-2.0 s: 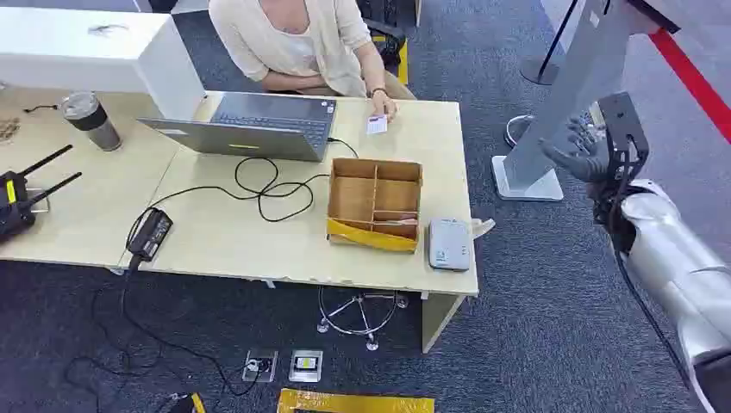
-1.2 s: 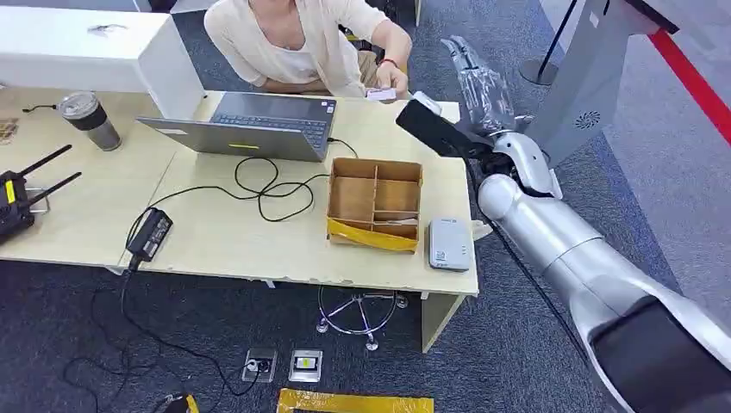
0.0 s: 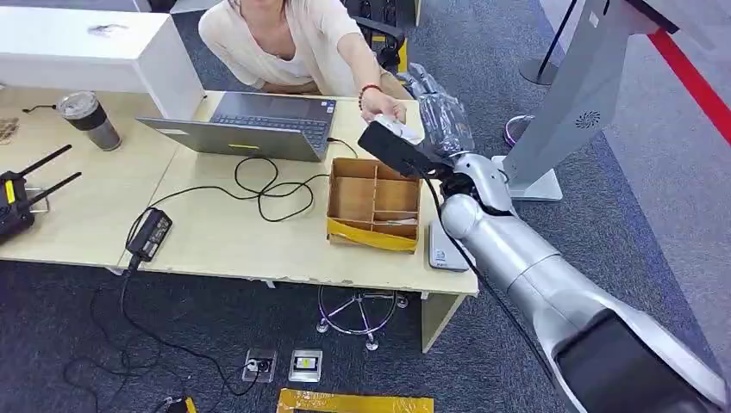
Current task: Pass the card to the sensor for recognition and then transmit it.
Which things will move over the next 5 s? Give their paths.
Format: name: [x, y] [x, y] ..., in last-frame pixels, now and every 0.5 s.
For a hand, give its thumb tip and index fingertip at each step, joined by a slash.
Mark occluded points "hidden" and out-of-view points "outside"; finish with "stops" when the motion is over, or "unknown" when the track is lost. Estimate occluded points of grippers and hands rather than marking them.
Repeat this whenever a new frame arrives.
white ID card: [395, 124] [392, 119] [391, 116] [408, 128] [431, 146] [449, 162] [458, 180] [476, 189] [481, 216] [496, 238] [534, 263]
robot hand: [387, 127]/[397, 75] [386, 127]/[385, 105] [384, 127]/[380, 116] [402, 138]/[398, 128] [426, 155]/[421, 145] [444, 171]/[439, 161] [452, 188]/[448, 178] [471, 196]/[467, 185] [475, 221]/[473, 210] [493, 244]/[490, 233] [535, 268]/[533, 258]
human hand on the right: [386, 116]/[402, 121] [380, 115]/[393, 117] [367, 84]/[372, 94] [370, 85]/[375, 96] outside outside outside outside outside outside outside

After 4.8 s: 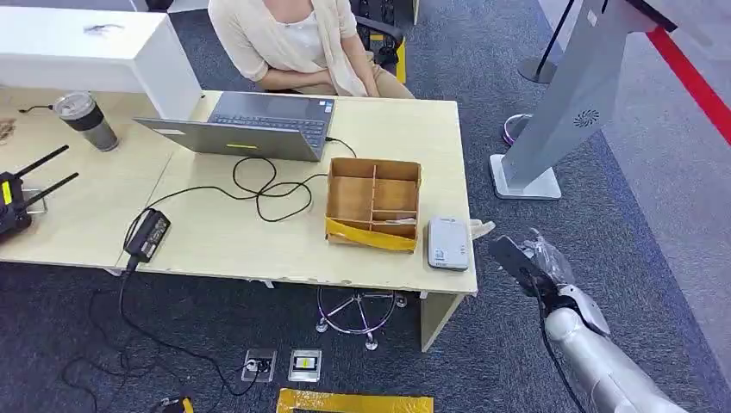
white ID card: [520, 256] [555, 273] [568, 263] [533, 229] [481, 225] [451, 230] [444, 233] [442, 230] [452, 229] stops
robot hand: [520, 261]/[517, 251] [559, 278]/[557, 267] [574, 267]/[572, 256] [539, 234]/[537, 223] [483, 231]/[481, 220] [452, 236]/[449, 225] [443, 240]/[440, 229] [442, 238]/[439, 228] [453, 236]/[449, 225] [456, 238]/[454, 227] [458, 238]/[455, 228]
human hand on the right: outside outside outside outside [420, 155]/[424, 163] [426, 164]/[432, 176] [418, 173]/[426, 186] [353, 83]/[349, 94] [321, 79]/[313, 87] [319, 88]/[312, 93] [321, 89]/[313, 94]

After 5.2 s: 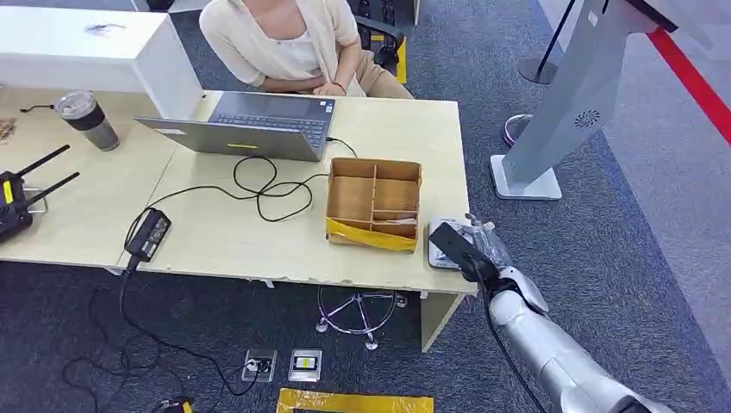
white ID card: [456, 233] [472, 229] [460, 163] [415, 135] [400, 129] [397, 124] [394, 119] stops
robot hand: [458, 238]/[456, 228] [473, 235]/[469, 224] [455, 171]/[450, 159] [409, 143]/[403, 130] [396, 139]/[393, 124] [402, 141]/[405, 116] [408, 143]/[418, 109] [422, 175]/[435, 127] [438, 214]/[454, 151] [405, 247]/[432, 175] [380, 248]/[412, 183]
human hand on the right: [321, 88]/[313, 94] [324, 84]/[318, 92] [348, 70]/[346, 81] [376, 110]/[386, 121] [383, 118]/[393, 119] [392, 106]/[406, 108] [401, 94]/[419, 97] outside outside outside outside

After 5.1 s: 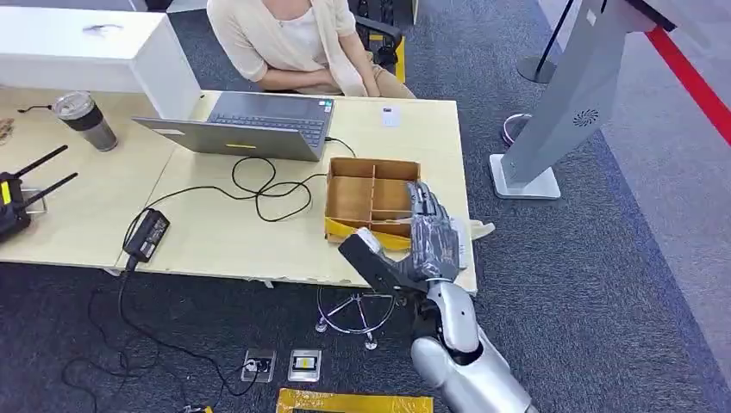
robot hand: [376, 246]/[409, 184] [374, 237]/[407, 175] [380, 240]/[409, 177] [385, 246]/[409, 185] [384, 250]/[403, 191] [383, 245]/[395, 184] [383, 239]/[395, 177] [383, 239]/[395, 178] [386, 245]/[397, 187] [390, 250]/[399, 200] [397, 243]/[404, 218]

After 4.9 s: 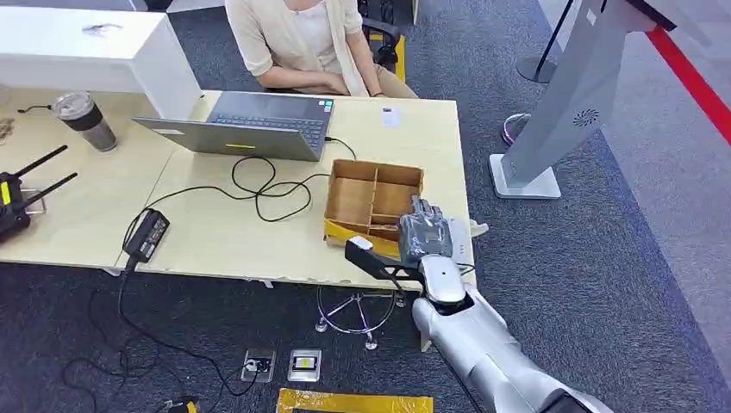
robot hand: [396, 243]/[403, 217] [401, 245]/[407, 222] [390, 239]/[399, 218] [369, 227]/[398, 176] [359, 206]/[389, 160] [355, 221]/[380, 170] [351, 237]/[371, 179] [350, 250]/[367, 188] [359, 255]/[382, 193] [363, 259]/[389, 199] [360, 263]/[382, 205]

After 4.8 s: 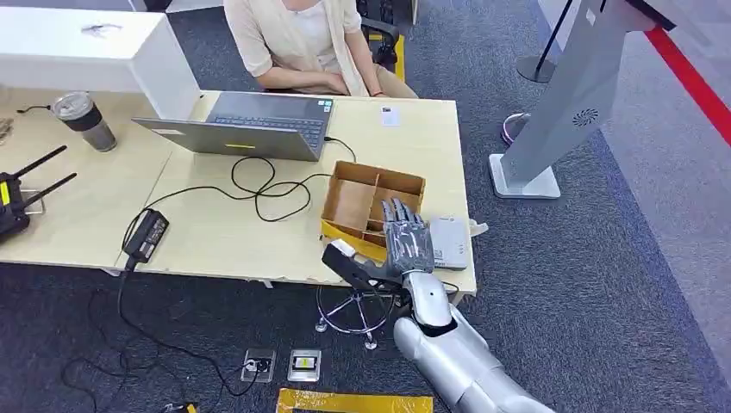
wooden organizer box with yellow tape: [372, 211] [372, 211] [371, 216] [370, 221] [359, 231] [346, 234] stops
thin key card: [394, 230] [394, 230] [390, 235] [386, 240] [372, 231] [362, 226] [356, 191] [352, 154] [348, 132] [346, 134] [364, 129]
robot hand: [358, 261]/[383, 203] [363, 266]/[382, 209] [372, 258]/[383, 220] [381, 249]/[384, 232] [374, 239]/[376, 224] [362, 236]/[363, 220] [358, 201]/[357, 183] [354, 164]/[353, 147] [350, 142]/[349, 123] [345, 144]/[347, 120] [338, 155]/[349, 120]
human hand on the right: outside outside outside outside outside outside [401, 64]/[405, 75] [366, 96]/[377, 105] [337, 128]/[352, 131] [336, 141]/[349, 139] [354, 131]/[366, 134]
human hand on the left: [342, 80]/[349, 95] [342, 80]/[349, 95] [342, 80]/[349, 95] [342, 80]/[349, 95] [342, 80]/[349, 95] [337, 63]/[346, 77] [307, 86]/[302, 100] [299, 94]/[289, 109] stops

